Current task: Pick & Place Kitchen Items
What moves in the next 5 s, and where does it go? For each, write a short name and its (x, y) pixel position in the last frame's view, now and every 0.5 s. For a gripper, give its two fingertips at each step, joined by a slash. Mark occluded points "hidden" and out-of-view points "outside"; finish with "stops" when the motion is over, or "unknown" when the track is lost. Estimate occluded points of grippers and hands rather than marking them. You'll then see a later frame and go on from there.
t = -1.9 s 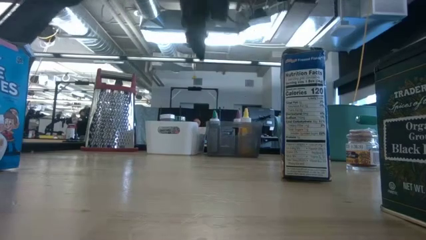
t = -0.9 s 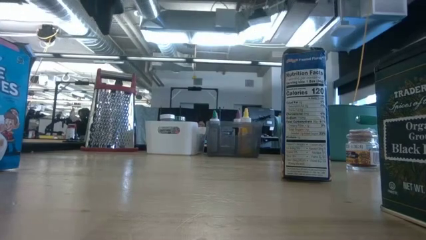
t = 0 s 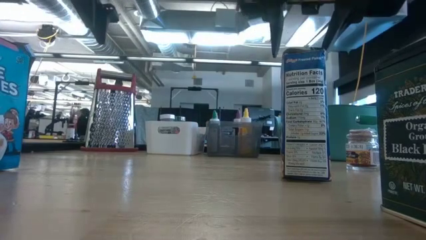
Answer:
blue Frosted Flakes cereal box: (306, 114) (306, 114) (304, 114) (297, 115) (291, 116) (280, 102) (279, 38) (293, 16) (314, 54) (317, 88) (320, 111)
robot's right gripper: (319, 58)/(276, 54) (323, 56)/(278, 54) (319, 79)/(274, 77) (310, 104)/(266, 101) (308, 105)/(267, 103) (293, 104)/(275, 103) (286, 40)/(276, 41) (295, 1)/(292, 5) (317, 45)/(319, 46) (316, 85)/(318, 85) (321, 103)/(324, 103)

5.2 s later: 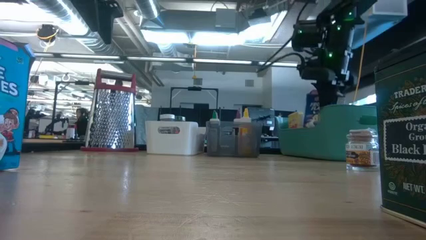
blue Frosted Flakes cereal box: (322, 117) (322, 127) (322, 130) stops
robot's left gripper: (108, 44)/(96, 33) (109, 44)/(96, 33) (109, 44)/(96, 33) (101, 44)/(89, 30) (55, 35)/(30, 15) (32, 17)/outside (16, 2)/outside (15, 3)/outside outside (14, 55)/outside (2, 60)/outside
robot's right gripper: (322, 109)/(325, 109) (324, 118)/(328, 117) (320, 118)/(330, 116) (305, 92)/(315, 92) (294, 75)/(299, 77) (284, 62)/(286, 67) (280, 59)/(280, 65) (277, 57)/(277, 64) (277, 57)/(277, 63) stops

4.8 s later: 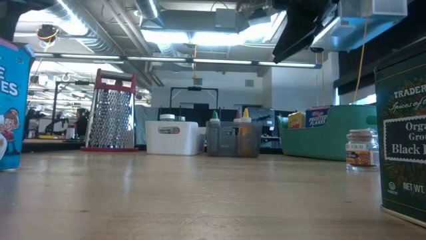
orange Tazo tea box: hidden hidden hidden hidden hidden (93, 53) (170, 42) (184, 94) (176, 108) (174, 110) (179, 113)
robot's left gripper: (5, 56)/outside outside outside outside outside (84, 50)/(84, 50) (170, 38)/(170, 39) (176, 98)/(176, 98) (164, 106)/(164, 106) (169, 106)/(169, 106) (181, 112)/(181, 112)
robot's right gripper: (274, 55)/(275, 62) (274, 55)/(275, 62) (274, 55)/(275, 62) (274, 55)/(275, 62) (274, 55)/(275, 62) (272, 64)/(272, 70) (252, 45)/(248, 48) (263, 44)/(254, 46) (263, 54)/(254, 54) stops

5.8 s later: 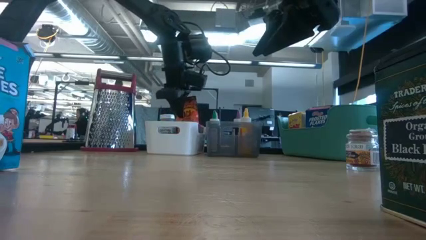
orange Tazo tea box: (187, 119) (187, 122) (186, 126) (186, 129) stops
robot's left gripper: (181, 116)/(181, 116) (181, 116)/(181, 116) (182, 120)/(182, 120) (180, 127)/(180, 128) (183, 126)/(181, 129) (181, 116)/(177, 120) (191, 89)/(188, 94) (170, 41)/(169, 40) (133, 41)/(132, 37) (138, 22)/(138, 18) (135, 12)/(133, 7)
robot's right gripper: (263, 54)/(255, 55) (263, 53)/(255, 55) (264, 53)/(255, 55) (264, 53)/(255, 55) (265, 54)/(255, 55) (266, 55)/(256, 56) (265, 54)/(256, 56) (270, 39)/(254, 44) (322, 43)/(284, 38) (349, 34)/(299, 22) (392, 2)/outside

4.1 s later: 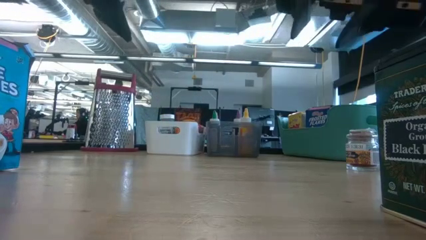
robot's left gripper: (130, 40)/(129, 36) (138, 20)/(138, 16) (134, 9)/(132, 4) (130, 5)/outside (126, 17)/(123, 14) (127, 17)/(122, 14) (130, 15)/(125, 14) (139, 22)/(136, 22) stops
robot's right gripper: (333, 46)/(291, 40) (355, 30)/(301, 19) outside outside outside/(386, 10) outside/(418, 5) outside outside outside outside outside

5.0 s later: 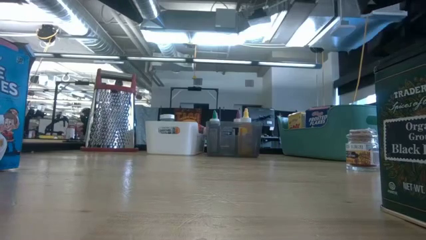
slim red and white package: hidden hidden hidden hidden hidden hidden (312, 59) (253, 71) (243, 107) (245, 125) (248, 133)
robot's left gripper: (141, 22)/(138, 20) (141, 22)/(137, 20) (140, 22)/(136, 20) (141, 22)/(137, 20) (141, 22)/(137, 20) (138, 25)/(135, 22) (129, 29)/(125, 26) (115, 19)/(112, 14) (115, 16)/(112, 12) (112, 20)/(110, 18) (111, 21)/(109, 19)
robot's right gripper: outside outside outside outside outside/(421, 134) outside/(418, 121) (314, 45)/(302, 48) (259, 66)/(255, 66) (245, 98)/(242, 98) (249, 115)/(246, 114) (253, 128)/(251, 127)

